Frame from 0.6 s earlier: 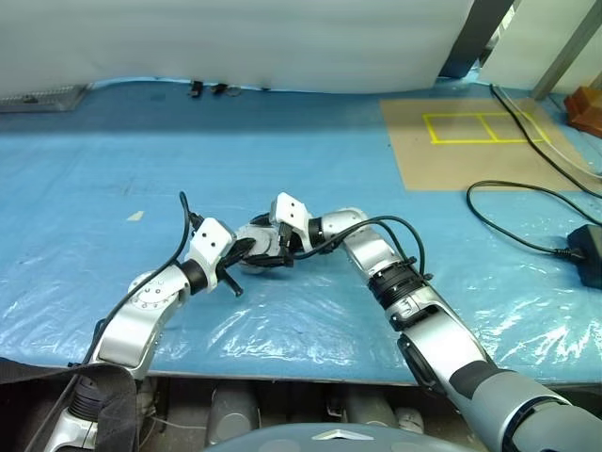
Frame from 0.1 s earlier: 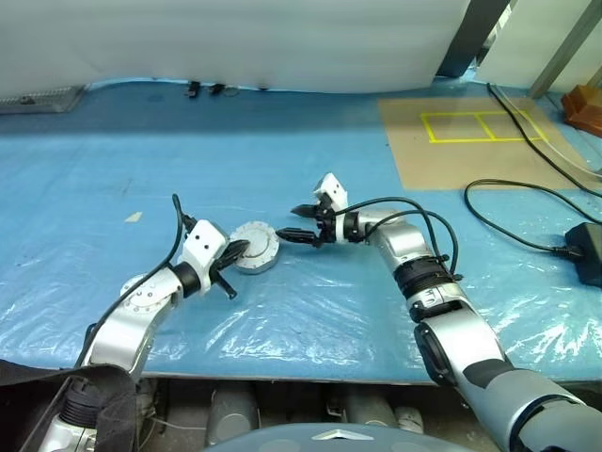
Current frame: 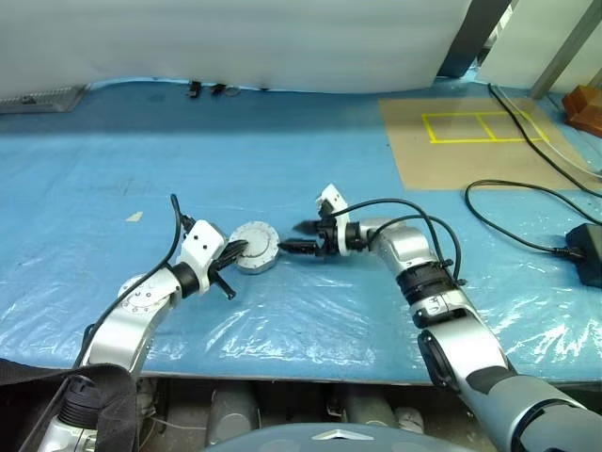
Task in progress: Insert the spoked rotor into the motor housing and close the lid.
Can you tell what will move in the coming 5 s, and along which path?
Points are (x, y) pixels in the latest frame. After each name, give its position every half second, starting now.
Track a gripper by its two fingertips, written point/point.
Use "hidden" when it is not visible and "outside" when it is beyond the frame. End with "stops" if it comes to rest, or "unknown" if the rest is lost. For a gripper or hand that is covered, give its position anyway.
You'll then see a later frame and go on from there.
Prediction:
round silver lid: (254, 243) (253, 244) (251, 244) (245, 242) (244, 241) (241, 220) (233, 179) (223, 186) (218, 190) (216, 194) (179, 197)
round silver motor housing: (255, 250) (254, 251) (252, 251) (246, 249) (245, 248) (242, 226) (234, 185) (224, 192) (219, 196) (217, 200) (180, 203)
left gripper: (248, 242)/(245, 268) (246, 241)/(244, 268) (241, 239)/(240, 266) (233, 237)/(232, 264) (229, 229)/(236, 257) (219, 218)/(225, 247) (201, 207)/(205, 233) (209, 191)/(212, 214) (214, 189)/(215, 209) (215, 188)/(216, 207) (176, 192)/(179, 210)
right gripper: (292, 228)/(277, 246) (266, 233)/(266, 249) (254, 237)/(261, 249) (261, 238)/(264, 246) (259, 236)/(263, 245) (258, 217)/(261, 227) (254, 180)/(256, 192) (245, 187)/(248, 198) (241, 191)/(244, 202) (239, 196)/(243, 207) (232, 193)/(237, 203)

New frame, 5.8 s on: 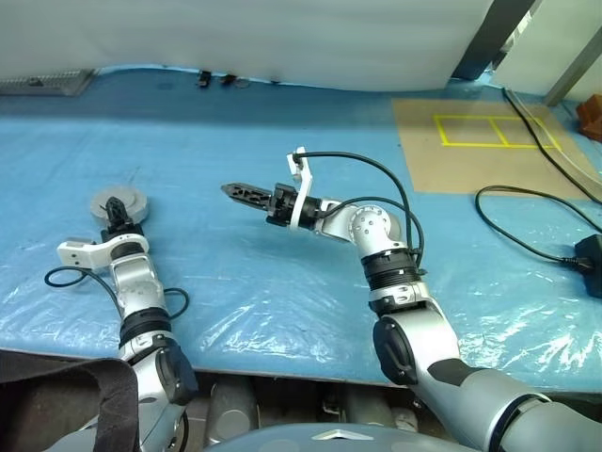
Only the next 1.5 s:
round silver lid: (119, 202) (118, 212) (114, 215) (112, 217)
round silver motor housing: (120, 209) (120, 219) (117, 223) (115, 223)
left gripper: (113, 198)/(119, 215) (96, 208)/(110, 232) (127, 210)/(150, 233) (196, 196)/(230, 214)
right gripper: (221, 187)/(229, 196) (223, 191)/(229, 198) (254, 200)/(251, 215) (304, 215)/(286, 242)

